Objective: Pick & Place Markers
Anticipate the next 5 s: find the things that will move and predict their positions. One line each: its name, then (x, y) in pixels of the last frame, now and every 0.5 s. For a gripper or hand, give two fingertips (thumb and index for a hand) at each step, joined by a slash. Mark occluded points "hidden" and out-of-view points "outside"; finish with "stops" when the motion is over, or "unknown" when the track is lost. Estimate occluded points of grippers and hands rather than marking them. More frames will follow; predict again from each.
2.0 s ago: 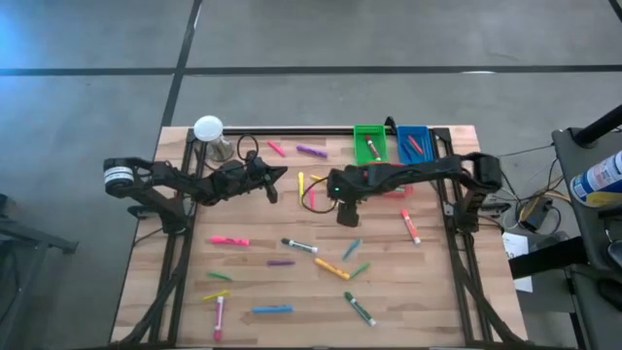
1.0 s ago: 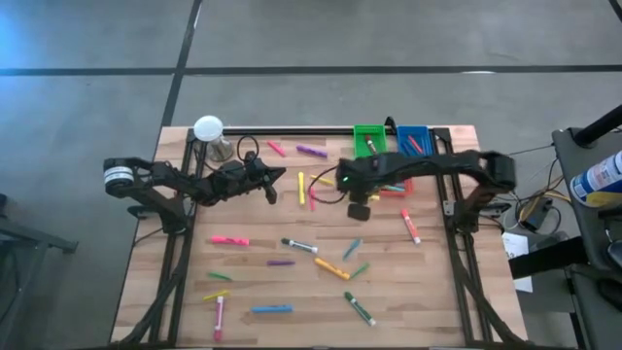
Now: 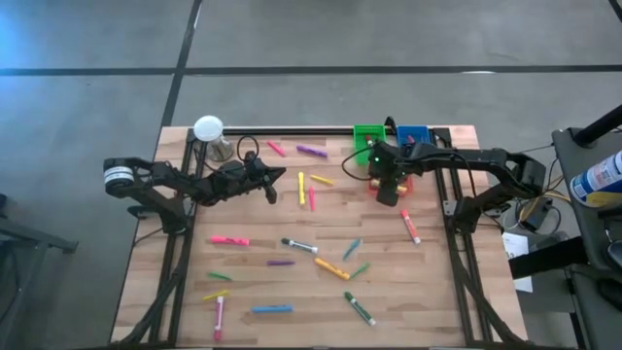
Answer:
robot's left gripper: (286, 169)/(286, 169) (286, 169)/(286, 169) (290, 171)/(290, 171) (291, 157)/(291, 157) (279, 149)/(279, 150) (284, 146)/(284, 151) (279, 150)/(278, 155) (274, 152)/(274, 153) (280, 142)/(280, 143) stops
robot's right gripper: (381, 185)/(382, 180) (372, 185)/(374, 181) (354, 169)/(354, 169) (354, 169)/(354, 169) (353, 174)/(353, 174) (353, 176)/(353, 175) (353, 177)/(353, 176) (353, 176)/(353, 176) (353, 175)/(353, 174) (353, 175)/(353, 175) (354, 180)/(354, 180)

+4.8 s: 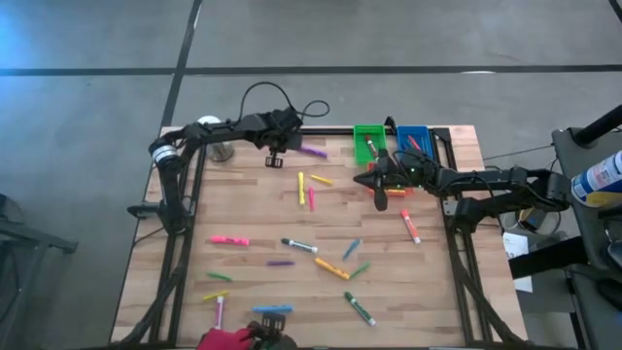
pink crayon: hidden hidden hidden hidden (259, 120) (304, 144) (313, 156) (315, 163) (315, 164) hidden (405, 125)
hand in red glove on the left: (249, 341)/(250, 330) (249, 340)/(250, 328) (241, 338)/(240, 326) (239, 338)/(237, 325) (237, 339)/(236, 324) outside outside outside outside outside outside
robot's left gripper: (284, 142)/(283, 143) (282, 139)/(282, 140) (276, 142)/(276, 143) (273, 135)/(272, 136) (267, 121)/(267, 122) (305, 140)/(306, 141) (314, 154)/(314, 156) (315, 157)/(315, 159) (309, 151)/(309, 158) (286, 160)/(287, 163) (285, 163)/(285, 163)
robot's right gripper: (353, 179)/(353, 179) (354, 180)/(354, 180) (354, 181)/(354, 181) (354, 181)/(354, 181) (354, 181)/(354, 181) (349, 177)/(350, 170) (326, 168)/(327, 159) (312, 166)/(312, 159) (317, 160)/(317, 158) (391, 129)/(393, 128) (407, 140)/(409, 140)

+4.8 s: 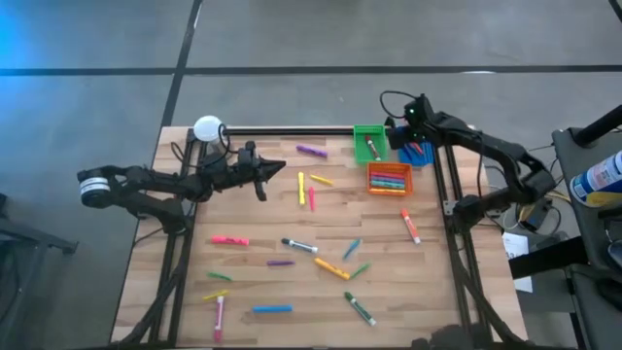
pink crayon: (405, 125) hidden hidden hidden (409, 146) stops
green dry-erase marker: (360, 308) (360, 308) (360, 308) (360, 308) (360, 308) (360, 308) hidden hidden (368, 139) (368, 143) (368, 147)
robot's right gripper: (406, 134)/(408, 133) (406, 142)/(411, 141) (397, 146)/(400, 144) (382, 201)/(384, 200) (364, 268)/(370, 262) (354, 316)/(361, 306) (358, 320)/(361, 315) (362, 286)/(365, 282) (367, 156)/(371, 154) (367, 142)/(371, 141) (362, 149)/(368, 147)

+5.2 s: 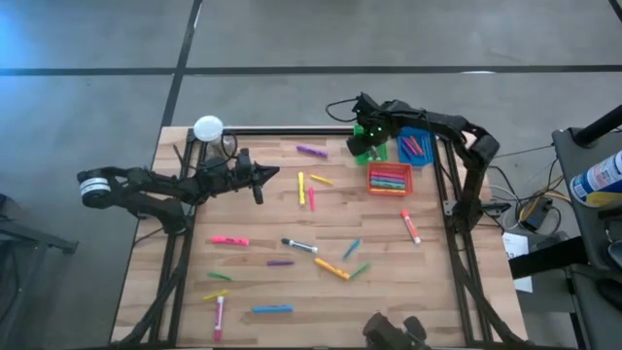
yellow highlighter: (301, 188) (301, 188) (301, 188) (301, 188) (301, 188) (302, 189) (293, 186) (297, 175) (302, 166) stops
robot's left gripper: (279, 168)/(279, 168) (278, 175)/(278, 175) (283, 168)/(285, 170) (297, 172)/(304, 174) (298, 172)/(305, 174) (298, 175)/(305, 177) (297, 174)/(302, 175) (295, 154)/(298, 155) (301, 150)/(301, 152) (304, 155)/(304, 159) (304, 156)/(304, 159)
robot's right gripper: (362, 149)/(368, 146) (359, 146)/(360, 145) (363, 146)/(364, 145) (363, 150)/(363, 149) (362, 150)/(363, 150) (362, 150)/(363, 150) (362, 151)/(362, 150) (361, 150)/(362, 150) (352, 166)/(353, 163) (318, 175)/(317, 165) (302, 175)/(300, 166)

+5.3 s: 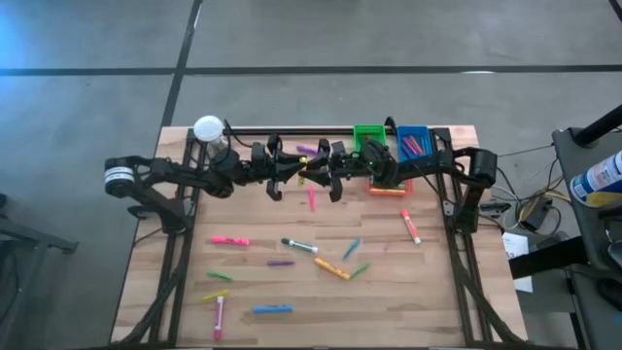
yellow highlighter: (302, 172) (331, 172) hidden hidden (388, 177) (388, 177) hidden hidden hidden hidden (388, 177)
purple crayon: (281, 262) (281, 262) (281, 262) (281, 262) (281, 262) (281, 262) (281, 262) (281, 262) (280, 267) (276, 280) (277, 287)
robot's left gripper: (304, 156)/(304, 160) (296, 152)/(297, 159) (289, 162)/(289, 166) (287, 168)/(288, 169) (288, 167)/(288, 169) (292, 169)/(292, 170) (292, 203)/(292, 203) (276, 245)/(278, 252) (269, 259)/(272, 267) (268, 261)/(268, 262) (278, 248)/(278, 248)
robot's right gripper: (299, 172)/(298, 167) (315, 175)/(315, 171) (375, 172)/(375, 169) (383, 179)/(384, 176) (385, 177)/(386, 169) (368, 178)/(369, 177) stops

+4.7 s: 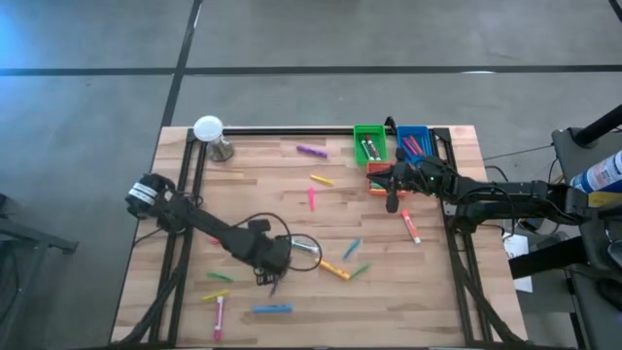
purple crayon: (275, 285) (279, 288) hidden hidden hidden hidden (327, 196) (327, 196) hidden hidden hidden
robot's left gripper: (271, 253)/(271, 254) (278, 258)/(280, 262) (286, 278)/(290, 286) (284, 281)/(286, 287) (288, 268)/(289, 270) (332, 216)/(332, 217) (329, 189)/(328, 191) (328, 189)/(328, 190) (321, 182)/(321, 187) (296, 178)/(296, 183) (295, 181)/(295, 184)
robot's right gripper: (367, 176)/(367, 176) (367, 182)/(367, 182) (364, 197)/(364, 196) (363, 199)/(363, 199) (364, 205)/(364, 205) (358, 204)/(358, 200) (334, 201)/(335, 193) (320, 200)/(321, 195) (329, 188)/(329, 186) (400, 142)/(402, 141) (407, 141)/(410, 141)

